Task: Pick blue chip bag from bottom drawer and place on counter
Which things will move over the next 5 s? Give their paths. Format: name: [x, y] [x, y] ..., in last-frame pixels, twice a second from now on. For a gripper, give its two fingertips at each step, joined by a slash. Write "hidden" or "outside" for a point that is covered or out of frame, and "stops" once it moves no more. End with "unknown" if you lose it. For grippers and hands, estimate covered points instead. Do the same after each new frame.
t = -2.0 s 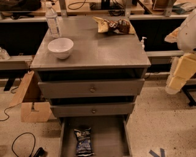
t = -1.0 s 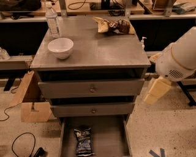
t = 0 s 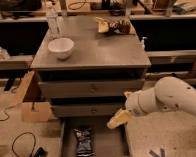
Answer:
robot gripper with yellow fingers: [109, 126]/[125, 93] [106, 122]/[122, 93] [104, 128]/[120, 102] [101, 134]/[115, 109] [97, 137]/[109, 115] [95, 139]/[107, 116] [91, 142]/[102, 121] [85, 147]/[97, 126] [81, 151]/[93, 130] [76, 150]/[87, 130] [74, 150]/[85, 131]

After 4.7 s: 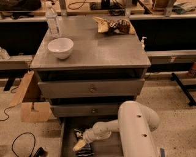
blue chip bag: [84, 142] [83, 143] [83, 144] [82, 144] [82, 145] [84, 147] [92, 145] [104, 141] [118, 136] [119, 131] [121, 126]
robot gripper with yellow fingers: [74, 150]/[86, 130] [74, 150]/[84, 132] [75, 149]/[82, 135] [76, 148]/[80, 138] [76, 147]/[79, 139] [78, 148]/[80, 139] [86, 146]/[89, 136] [97, 142]/[101, 132] [111, 136]/[114, 125] [111, 130]/[115, 119] [112, 124]/[117, 113]

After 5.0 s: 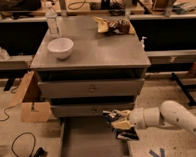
blue chip bag: [121, 126] [122, 101] [123, 75] [122, 63] [121, 52] [119, 41] [113, 33] [109, 27] [108, 33] [106, 43] [106, 48]
robot gripper with yellow fingers: [112, 124]/[117, 113] [112, 98]/[118, 87] [112, 71]/[119, 60] [112, 59]/[119, 49] [111, 47]/[118, 37] [109, 36]/[116, 27] [105, 28]/[111, 21] [101, 23]/[107, 17] [98, 23]/[107, 16] [94, 26]/[108, 16] [92, 28]/[110, 15]

